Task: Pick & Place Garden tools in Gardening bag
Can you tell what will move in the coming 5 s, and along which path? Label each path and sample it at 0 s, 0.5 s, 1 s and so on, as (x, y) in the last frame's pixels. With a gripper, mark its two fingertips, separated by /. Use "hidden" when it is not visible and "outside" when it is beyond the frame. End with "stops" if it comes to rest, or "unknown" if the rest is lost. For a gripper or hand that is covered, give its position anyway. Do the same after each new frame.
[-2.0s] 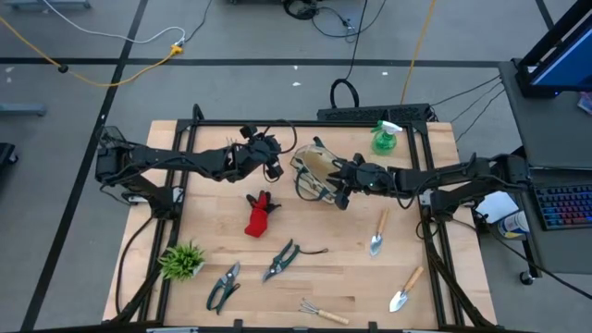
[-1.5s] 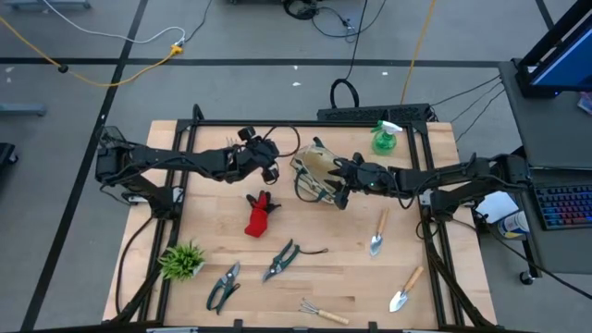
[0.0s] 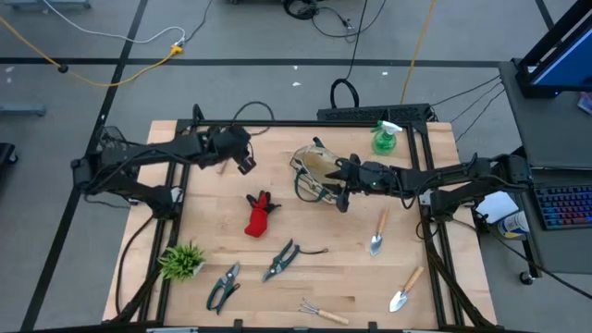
wooden-handled hand rake: (227, 156) (227, 156) (227, 156) (227, 156) (227, 156) (230, 156) (247, 155) (272, 156) (288, 156) (298, 156) (314, 166)
robot's left gripper: (241, 139)/(247, 147) (232, 140)/(238, 145) (222, 151)/(228, 156) (221, 157)/(228, 161) (223, 156)/(229, 161) (226, 158)/(228, 159) (245, 159)/(247, 161) (270, 159)/(271, 162) (282, 158)/(283, 162) (295, 156)/(295, 160) (314, 163)/(313, 167)

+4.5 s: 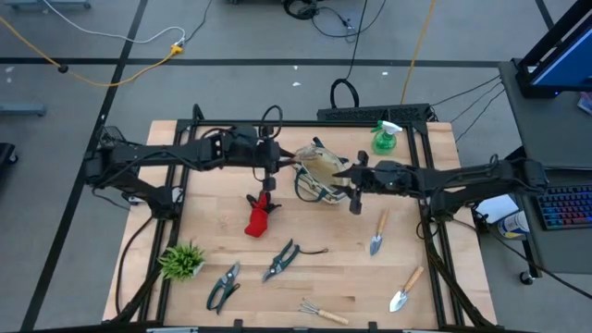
wooden-handled hand rake: (299, 156) (315, 167) (319, 167) (317, 170) (314, 172) (314, 175) (316, 176) hidden hidden hidden hidden
robot's left gripper: (296, 156)/(296, 161) (315, 163)/(314, 168) (323, 161)/(322, 164) (310, 163)/(308, 167) (306, 173)/(304, 177) (307, 171)/(303, 179) (306, 170)/(304, 177) (306, 158)/(304, 164) (292, 145)/(292, 152) (284, 145)/(285, 152) (284, 145)/(285, 153)
robot's right gripper: (331, 184)/(333, 175) (332, 184)/(334, 175) (337, 189)/(339, 181) (339, 190)/(341, 182) (339, 190)/(341, 182) (339, 190)/(341, 182) (342, 195)/(345, 188) (351, 200)/(355, 194) (365, 214)/(369, 210) (379, 223)/(385, 219) (382, 228)/(388, 226)

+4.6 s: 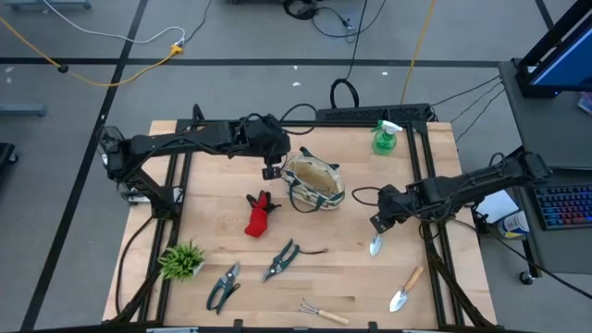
narrow wooden-handled trowel: (379, 232) (377, 233) (376, 234) (375, 235) (374, 234) (373, 231) (371, 228) (360, 223) (350, 218) (340, 203) (331, 187)
robot's left gripper: (284, 145)/(285, 152) (284, 145)/(285, 152) (284, 145)/(285, 153) (284, 145)/(285, 152) (284, 145)/(285, 152) (284, 147)/(285, 154) (281, 155)/(282, 163) (277, 159)/(277, 166) (270, 159)/(270, 167) (256, 162)/(257, 170) (254, 159)/(256, 167)
robot's right gripper: (380, 223)/(386, 219) (380, 229)/(386, 226) (375, 224)/(380, 221) (370, 225)/(375, 222) (365, 227)/(369, 223) (359, 223)/(360, 221) (354, 221)/(355, 218) (340, 221)/(339, 218) (337, 216)/(336, 213) (331, 190)/(330, 187) (311, 165)/(312, 162)

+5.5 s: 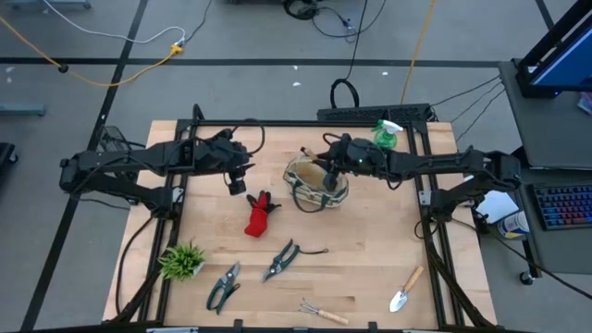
canvas gardening bag: (316, 181) (325, 179) (334, 179) (339, 180) (339, 180) (339, 180) (337, 180) (334, 178) (336, 184) (334, 190) (332, 191)
narrow wooden-handled trowel: (322, 171) (326, 173) (332, 176) (338, 179) (339, 180) (339, 180) (336, 180) (333, 179) hidden hidden (333, 192)
robot's left gripper: (253, 156)/(255, 163) (253, 156)/(255, 163) (253, 156)/(255, 163) (253, 156)/(255, 163) (253, 156)/(255, 163) (253, 156)/(255, 163) (253, 156)/(255, 163) (253, 156)/(255, 163) (252, 157)/(254, 164) (252, 157)/(255, 164) (289, 175)/(289, 182)
robot's right gripper: (314, 160)/(315, 157) (322, 163)/(323, 160) (328, 171)/(329, 167) (332, 178)/(333, 174) (331, 181)/(334, 171) (329, 180)/(332, 168) (326, 178)/(329, 167) (324, 175)/(326, 164) (324, 176)/(326, 164) (321, 186)/(322, 174) (319, 185)/(322, 173)

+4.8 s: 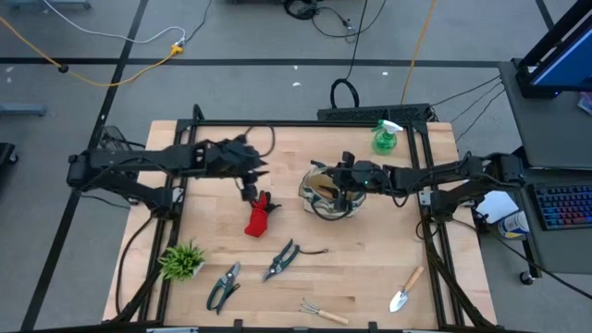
canvas gardening bag: (332, 191) (332, 191) (332, 191) (331, 191) (329, 194) (328, 197) (327, 198) (330, 199) (334, 201) stops
narrow wooden-handled trowel: (333, 192) (333, 192) (333, 192) (332, 191) (330, 193) (329, 195) (328, 198) (331, 201) (335, 203) (339, 206) (339, 206)
robot's left gripper: (269, 164)/(270, 172) (308, 181)/(307, 189) (309, 188)/(308, 196) (306, 191)/(306, 192) (301, 187)/(301, 187) (301, 186)/(301, 187) (301, 185)/(301, 187) (301, 183)/(301, 185) stops
robot's right gripper: (319, 185)/(322, 173) (319, 185)/(322, 173) (319, 185)/(322, 173) (318, 184)/(321, 172) (317, 182)/(321, 170) (319, 180)/(322, 168) (332, 230)/(327, 218) (358, 256)/(351, 246) (363, 260)/(354, 250) (367, 262)/(358, 253) (391, 258)/(386, 251)

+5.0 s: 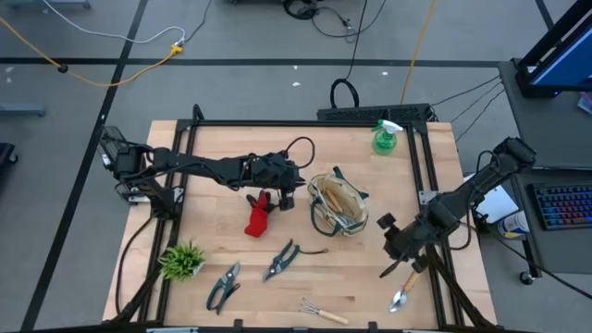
wide wooden-handled trowel: (406, 290) (406, 290) (406, 290) (403, 288) (389, 279) (369, 264) (353, 250) (343, 226) (339, 210) stops
robot's left gripper: (304, 180)/(305, 183) (300, 178)/(301, 180) (301, 178)/(301, 180) (301, 178)/(301, 180) (301, 178)/(301, 180) (301, 178)/(301, 181) (302, 179)/(302, 181) (305, 185)/(306, 188) (309, 185)/(309, 188) (313, 190)/(313, 193) (315, 184)/(312, 196)
robot's right gripper: (391, 258)/(386, 251) (410, 278)/(403, 271) (418, 287)/(411, 280) (408, 279)/(403, 274) (397, 275)/(395, 272) (375, 264)/(373, 260) (356, 254)/(355, 249) (345, 235)/(344, 231) (338, 206)/(338, 202) (336, 211)/(337, 208) (338, 213)/(339, 210)

